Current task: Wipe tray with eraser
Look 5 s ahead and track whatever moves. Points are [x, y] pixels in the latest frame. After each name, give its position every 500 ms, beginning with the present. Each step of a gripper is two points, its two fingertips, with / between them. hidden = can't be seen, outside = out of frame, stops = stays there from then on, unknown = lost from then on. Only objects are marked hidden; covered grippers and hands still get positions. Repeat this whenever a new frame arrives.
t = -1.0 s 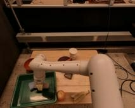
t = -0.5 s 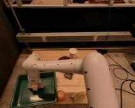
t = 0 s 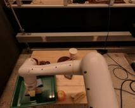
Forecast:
brown block eraser: [33, 92] [35, 97] [42, 96] [43, 88] [35, 88] [36, 93] [37, 99] [42, 95] [37, 88] [30, 91] [28, 98]
robot's right gripper: [33, 92]/[33, 93] [35, 98]/[35, 99] [41, 96]/[41, 97] [42, 89]/[42, 90] [34, 88]/[34, 89] [31, 95]/[31, 96] [37, 100]/[37, 101] [42, 96]/[42, 97] [37, 89]/[37, 90] [29, 91]/[29, 92] [27, 99]/[27, 100]

